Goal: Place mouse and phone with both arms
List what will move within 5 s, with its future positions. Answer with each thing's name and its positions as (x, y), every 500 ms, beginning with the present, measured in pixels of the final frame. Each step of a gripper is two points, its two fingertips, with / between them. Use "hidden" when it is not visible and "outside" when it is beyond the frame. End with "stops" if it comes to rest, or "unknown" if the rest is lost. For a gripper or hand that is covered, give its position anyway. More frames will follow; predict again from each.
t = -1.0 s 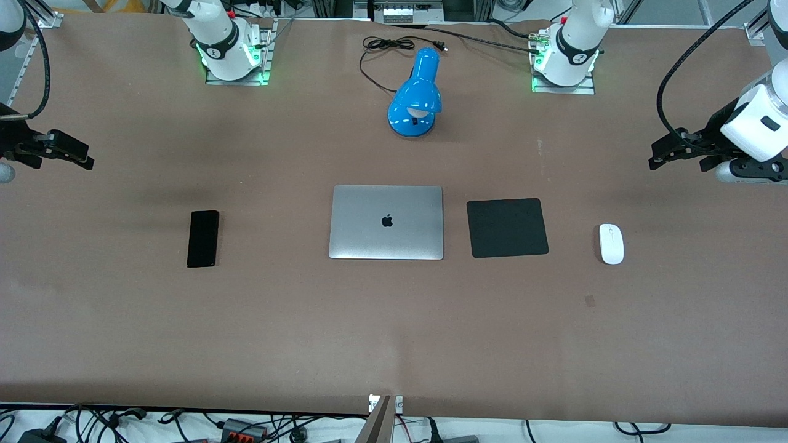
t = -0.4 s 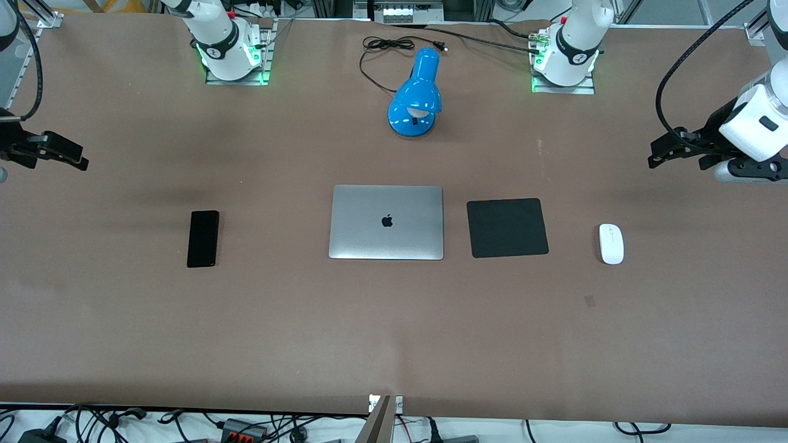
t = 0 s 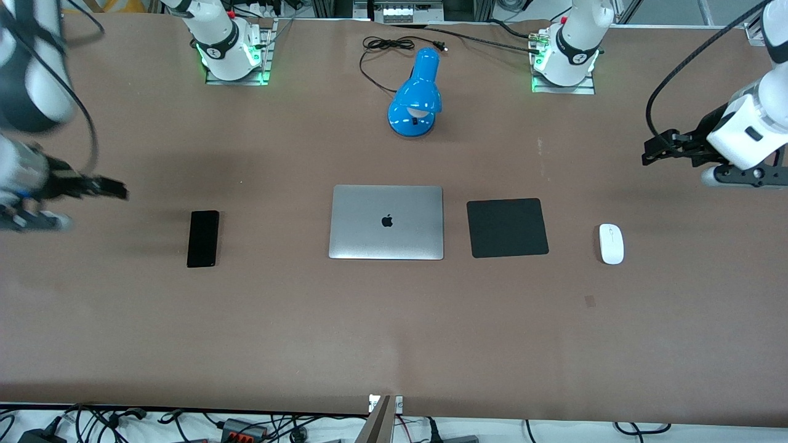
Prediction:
black phone: (203, 239) (203, 239) (203, 239) (203, 239) (203, 239) (212, 241) (272, 239) (289, 239) stops
white computer mouse: (611, 244) (611, 244) (611, 244) (611, 244) (611, 244) (618, 250) (615, 236) (557, 229) (515, 230) stops
robot's left gripper: (643, 161)/(689, 163) (629, 202)/(669, 201) (605, 243)/(640, 247) (595, 235)/(627, 240) (598, 242)/(621, 246) (605, 248)/(626, 251) (607, 234)/(631, 236) (537, 231)/(559, 231) (498, 230)/(518, 229) (494, 231)/(524, 229) (526, 229)/(563, 226)
robot's right gripper: (85, 195)/(126, 196) (159, 231)/(192, 232) (175, 224)/(206, 228) (184, 226)/(215, 230) (188, 229)/(218, 232) (201, 233)/(226, 235) (263, 230)/(290, 231) (278, 231)/(303, 232) (256, 249)/(288, 254) (146, 242)/(176, 256) (89, 178)/(123, 194)

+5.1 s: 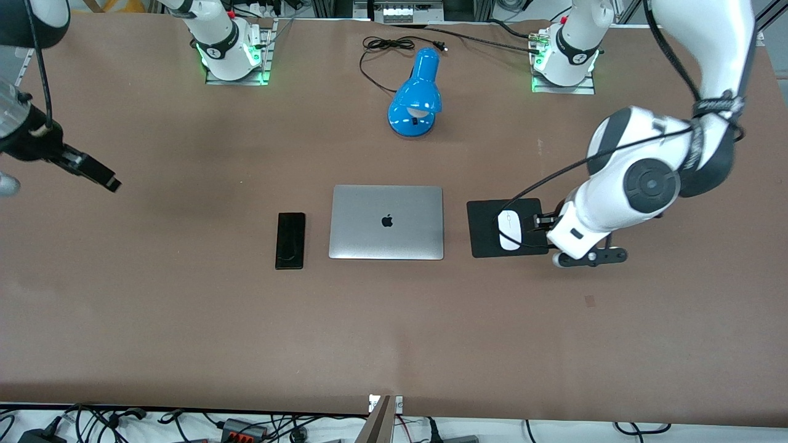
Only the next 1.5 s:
robot's left gripper: (530, 227)/(569, 224) (562, 203)/(608, 204) (633, 164)/(683, 168) (652, 167)/(701, 169)
robot's right gripper: (79, 171)/(116, 187) (69, 159)/(111, 169) stops

